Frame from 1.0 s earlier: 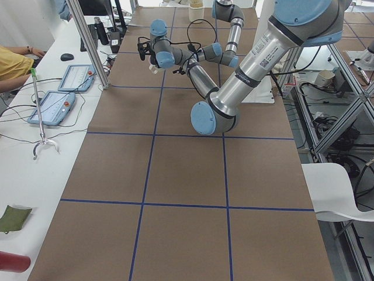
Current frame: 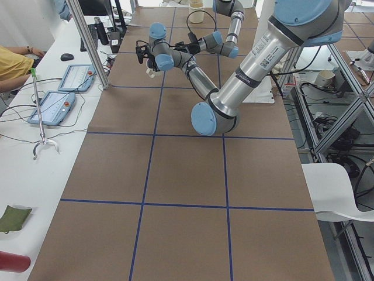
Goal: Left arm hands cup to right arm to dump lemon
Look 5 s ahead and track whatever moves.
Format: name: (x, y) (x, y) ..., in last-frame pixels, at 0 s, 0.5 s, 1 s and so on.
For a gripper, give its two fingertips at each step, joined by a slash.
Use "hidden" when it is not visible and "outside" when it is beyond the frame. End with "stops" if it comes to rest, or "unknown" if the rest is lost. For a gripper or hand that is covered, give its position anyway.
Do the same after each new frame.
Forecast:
white cup with handle: (153, 70) (151, 78) (149, 86) (149, 99) (152, 122) (156, 142) (161, 154) (161, 154) (161, 154) hidden hidden
robot's left gripper: (155, 70)/(154, 70) (153, 74)/(153, 73) (149, 82)/(149, 82) (145, 98)/(145, 97) (146, 121)/(146, 120) (152, 143)/(152, 143) (156, 153)/(156, 150) (150, 159)/(156, 145) (140, 177)/(148, 160) (156, 205)/(161, 183) (171, 202)/(176, 181)
robot's right gripper: (175, 63)/(170, 52) (160, 56)/(156, 46) (151, 50)/(148, 42) (154, 39)/(152, 33) (156, 27)/(156, 22) (162, 15)/(160, 10) (167, 8)/(165, 3) (173, 9)/(170, 4) (174, 8)/(172, 3) (175, 8)/(173, 3) (180, 11)/(178, 5)

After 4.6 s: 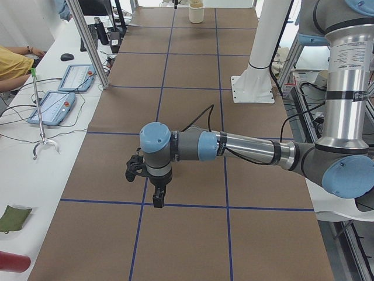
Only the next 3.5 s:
robot's left gripper: (161, 205)/(166, 183) (172, 202)/(178, 181) (174, 204)/(179, 183) (173, 203)/(178, 182) stops
robot's right gripper: (176, 9)/(174, 3) (181, 11)/(180, 5) (184, 12)/(182, 6) stops

